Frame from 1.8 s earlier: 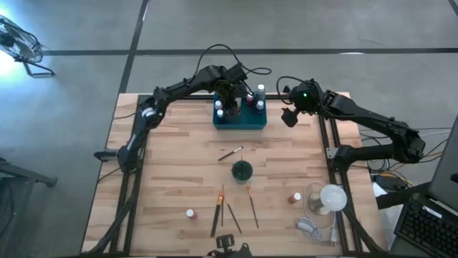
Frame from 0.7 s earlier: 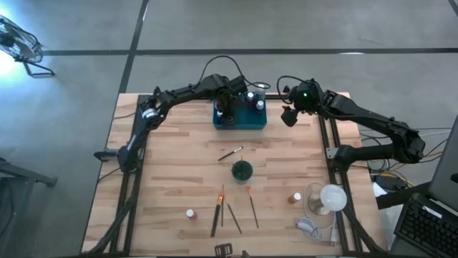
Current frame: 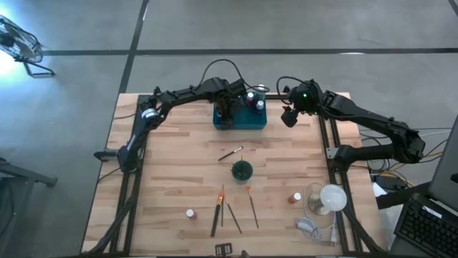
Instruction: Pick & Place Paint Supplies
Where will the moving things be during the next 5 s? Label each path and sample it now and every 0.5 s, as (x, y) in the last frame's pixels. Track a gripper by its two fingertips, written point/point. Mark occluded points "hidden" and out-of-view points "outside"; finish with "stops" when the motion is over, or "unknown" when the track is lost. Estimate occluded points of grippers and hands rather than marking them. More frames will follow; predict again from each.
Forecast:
robot's left gripper: (228, 116)/(228, 121) (228, 113)/(229, 122) (223, 105)/(224, 115) (213, 94)/(216, 105) (201, 114)/(205, 125) (184, 134)/(187, 144) (185, 148)/(187, 158) (187, 155)/(188, 164) (192, 158)/(193, 166) (194, 168)/(194, 177) (190, 174)/(189, 183)
robot's right gripper: (283, 107)/(289, 99) (283, 112)/(291, 102) (282, 113)/(291, 102) (282, 113)/(291, 101) (283, 113)/(291, 102) (283, 111)/(290, 103) (282, 109)/(289, 102) (282, 109)/(289, 102) (280, 108)/(288, 99) (276, 101)/(285, 92) (274, 103)/(284, 93)

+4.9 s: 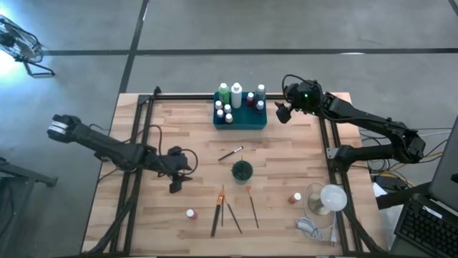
red paint bottle with white cap: (192, 214) (192, 214) (192, 214) (192, 214) (193, 214) (194, 213) (195, 211) (196, 208) (197, 193) hidden hidden
robot's left gripper: (192, 170)/(192, 179) (181, 189)/(180, 199) (178, 200)/(177, 211) (185, 211)/(184, 222) (190, 211)/(189, 221) (193, 210)/(193, 221) (198, 208)/(198, 219) (200, 208)/(200, 215) (199, 194)/(199, 200) (206, 164)/(207, 170) (212, 157)/(212, 163)
robot's right gripper: (274, 103)/(284, 92) (273, 102)/(285, 92) (271, 92)/(281, 85) (270, 87)/(282, 79) (270, 86)/(281, 77) (269, 86)/(281, 77) (269, 86)/(281, 77) (269, 88)/(280, 79) (256, 121)/(260, 107) (246, 147)/(245, 132) (229, 157)/(226, 141)

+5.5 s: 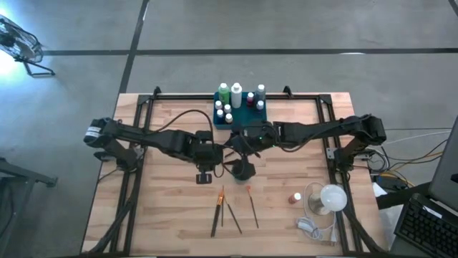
robot's left gripper: (215, 157)/(215, 163) (217, 156)/(216, 162) (218, 156)/(218, 162) (219, 156)/(219, 162) (218, 156)/(218, 162) (217, 156)/(217, 162) (217, 156)/(217, 162) (218, 156)/(218, 162) (219, 154)/(219, 164) (209, 142)/(212, 157) (207, 137)/(211, 152)
robot's right gripper: (223, 163)/(220, 150) (221, 164)/(218, 150) (221, 162)/(219, 152) (220, 162)/(218, 154) (220, 163)/(218, 153) (220, 162)/(218, 154) (219, 162)/(217, 152) (219, 160)/(218, 154) (220, 159)/(219, 153) (231, 140)/(231, 134) (243, 114)/(244, 109)

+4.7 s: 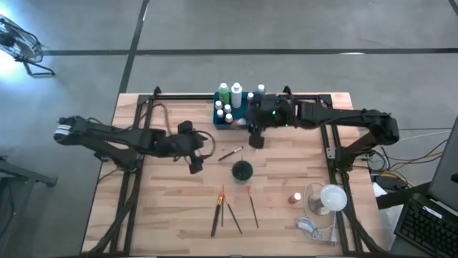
red paint bottle with white cap: (238, 123) (245, 110) hidden hidden hidden hidden hidden hidden hidden hidden (234, 113)
robot's right gripper: (237, 127)/(238, 121) (244, 110)/(245, 106) (239, 106)/(241, 101) (236, 105)/(238, 101) (234, 103)/(237, 100) (234, 106)/(237, 102) (235, 107)/(238, 104) (234, 108)/(237, 105) (230, 112)/(233, 109) stops

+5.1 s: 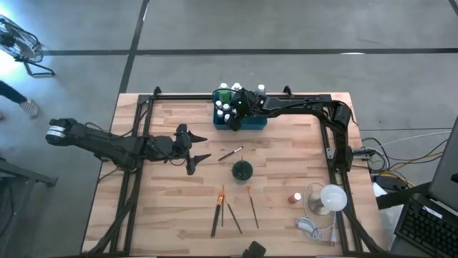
robot's right gripper: (229, 114)/(235, 107) (230, 111)/(237, 101) (232, 106)/(238, 97) (231, 108)/(237, 97) (234, 108)/(239, 98) (237, 108)/(242, 97) (247, 114)/(252, 103) (263, 124)/(269, 112) (279, 147)/(284, 136) (281, 154)/(286, 143) (282, 150)/(288, 140)

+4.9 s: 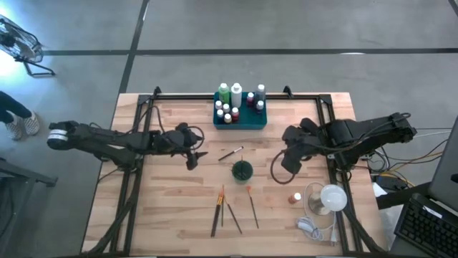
robot's left gripper: (204, 138)/(208, 152) (202, 140)/(206, 153) (207, 136)/(211, 149) (207, 121)/(214, 133) (208, 114)/(216, 126) (203, 115)/(211, 127) (187, 109)/(197, 121) (171, 114)/(181, 124) (166, 119)/(177, 127) (172, 119)/(181, 129) (177, 121)/(184, 132)
robot's right gripper: (282, 151)/(287, 141) (276, 144)/(281, 132) (270, 142)/(271, 133) (262, 133)/(262, 126) (255, 144)/(254, 136) (247, 144)/(245, 136) (246, 146)/(243, 138) (248, 147)/(244, 139) (246, 146)/(243, 139) stops

